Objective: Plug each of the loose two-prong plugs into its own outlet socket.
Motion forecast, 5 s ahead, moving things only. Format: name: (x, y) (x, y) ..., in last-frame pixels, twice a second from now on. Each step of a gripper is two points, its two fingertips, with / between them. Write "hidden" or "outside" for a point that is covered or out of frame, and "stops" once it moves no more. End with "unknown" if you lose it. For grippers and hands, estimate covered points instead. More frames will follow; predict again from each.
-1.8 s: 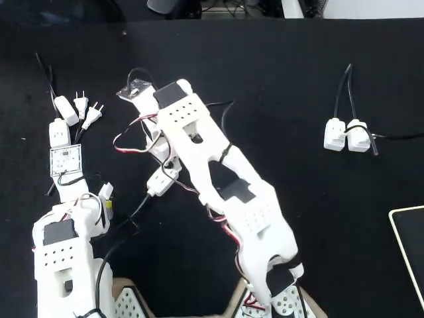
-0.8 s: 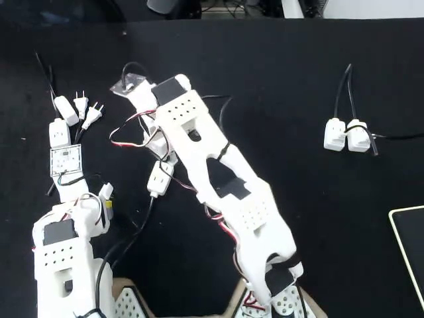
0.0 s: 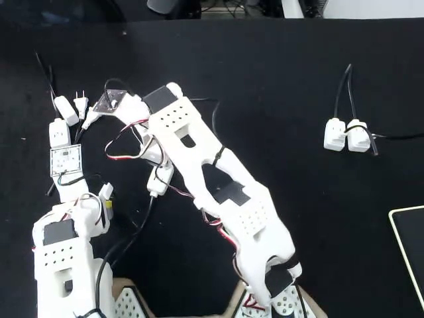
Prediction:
white outlet socket with black cord: (160, 178) (160, 178) (158, 177) (160, 178) (160, 176) (158, 175) (158, 175) (159, 178) (161, 182) (153, 170) (154, 171)
white two-prong plug with black cord: (166, 161) (166, 162) (162, 162) (164, 162) (170, 164) (160, 164) (158, 164) (169, 172) (184, 182) (175, 176) (189, 187)
right gripper: (162, 166)/(171, 157) (162, 166)/(171, 158) (158, 166)/(167, 158) (161, 166)/(170, 158) (166, 169)/(175, 160) (156, 169)/(166, 160) (155, 168)/(164, 160) (164, 176)/(173, 167) (176, 185)/(185, 176) (170, 180)/(179, 172) (184, 191)/(194, 183)

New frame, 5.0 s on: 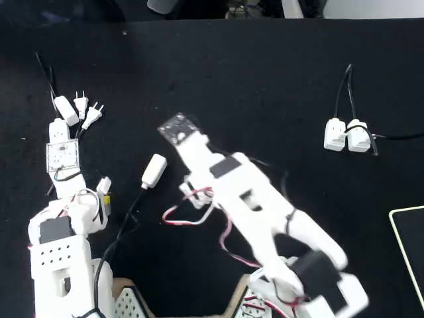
white outlet socket with black cord: (154, 171) (154, 171) (154, 171) (152, 171) (142, 169) (138, 167) (165, 180) (182, 191) (184, 194) (184, 194) hidden
white two-prong plug with black cord: (189, 187) (202, 183) (216, 180) (227, 177) (230, 180) (230, 180) (236, 178) (238, 177) (235, 178) hidden (164, 190)
left gripper: (108, 200)/(101, 200) (121, 189)/(115, 189) (135, 178)/(128, 178) (146, 168)/(139, 168) (146, 162)/(139, 163) (129, 145)/(122, 146) (164, 159)/(157, 160) (175, 163)/(168, 164) (152, 158)/(145, 159) (146, 161)/(139, 163) (158, 164)/(151, 167)
right gripper: (184, 191)/(194, 183) (197, 187)/(208, 180) (210, 184)/(221, 178) (221, 182)/(232, 176) (224, 184)/(235, 178) (224, 184)/(235, 178) (230, 182)/(242, 177) (232, 181)/(244, 176) (207, 181)/(217, 174) (168, 185)/(176, 176) (160, 195)/(168, 186)

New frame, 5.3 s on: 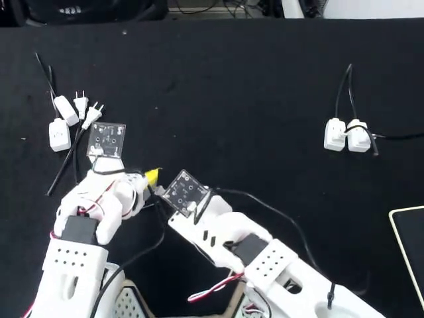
white two-prong plug with black cord: (165, 194) (166, 191) (162, 192) (162, 192) (161, 191) (161, 191) hidden hidden hidden (193, 211) (242, 190)
left gripper: (160, 168)/(153, 172) (159, 168)/(152, 171) (156, 170)/(150, 173) (156, 170)/(150, 173) (156, 170)/(149, 173) (157, 172)/(150, 175) (162, 183)/(156, 187) (143, 176)/(138, 179) (125, 169)/(119, 172) (106, 162)/(100, 164) (106, 162)/(100, 164)
right gripper: (162, 199)/(170, 189) (162, 196)/(170, 186) (158, 197)/(166, 187) (158, 197)/(166, 187) (158, 197)/(166, 187) (159, 195)/(167, 185) (164, 184)/(172, 174) (172, 195)/(180, 185) (181, 206)/(189, 196) (190, 217)/(197, 207) (237, 195)/(248, 187)

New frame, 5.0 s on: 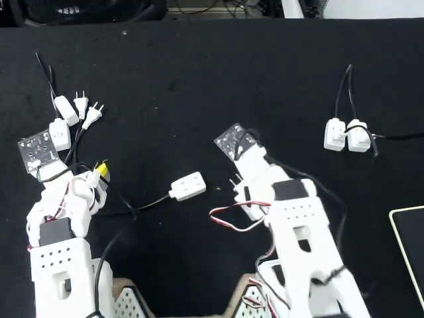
white two-prong plug with black cord: (242, 190) (239, 191) (239, 187) (235, 189) (235, 189) (248, 185) (256, 181) (255, 180) (255, 179) (255, 179) (250, 170)
right gripper: (237, 195)/(248, 187) (235, 197)/(245, 188) (235, 191)/(245, 184) (231, 193)/(240, 185) (230, 194)/(240, 185) (243, 190)/(253, 182) (252, 186)/(261, 178) (251, 185)/(261, 176) (250, 184)/(260, 175) (250, 184)/(260, 175) (245, 175)/(255, 166)

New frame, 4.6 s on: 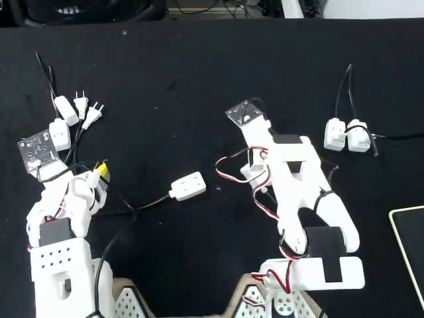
white two-prong plug with black cord: (255, 179) (247, 167) hidden (168, 194) (168, 194) (166, 193) hidden (186, 180) (194, 176) (201, 172) (200, 172)
left gripper: (106, 162)/(100, 164) (110, 162)/(103, 164) (139, 165)/(132, 167) (160, 173)/(154, 175) (165, 179)/(159, 181) (164, 179)/(159, 181) (161, 177)/(155, 179) (147, 172)/(140, 174) stops
right gripper: (250, 184)/(260, 175) (243, 172)/(253, 163) (178, 196)/(186, 186) (165, 199)/(173, 189) (164, 199)/(172, 189) (164, 195)/(172, 185) (170, 187)/(178, 177) (180, 185)/(190, 176) (189, 179)/(200, 172) (195, 175)/(207, 168) (195, 175)/(207, 168)

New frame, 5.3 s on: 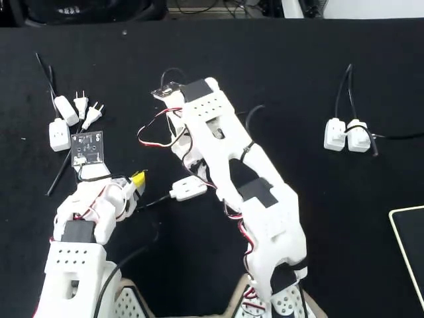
white outlet socket with black cord: (189, 188) (187, 188) (188, 190) (188, 189) (188, 189) (188, 189) (188, 189) (188, 189) (188, 189) (186, 185) (184, 181)
white two-prong plug with black cord: (200, 172) (196, 174) (200, 178) (212, 180) (217, 180) (217, 180) (216, 184) (216, 193) (217, 195) (220, 185) (225, 173)
right gripper: (195, 175)/(207, 168) (191, 176)/(203, 170) (195, 180)/(210, 171) (191, 170)/(209, 159) (212, 170)/(225, 153) (212, 185)/(218, 166) (213, 191)/(217, 173) (214, 200)/(216, 183) (215, 202)/(216, 188) (217, 192)/(221, 180) (220, 179)/(228, 169)

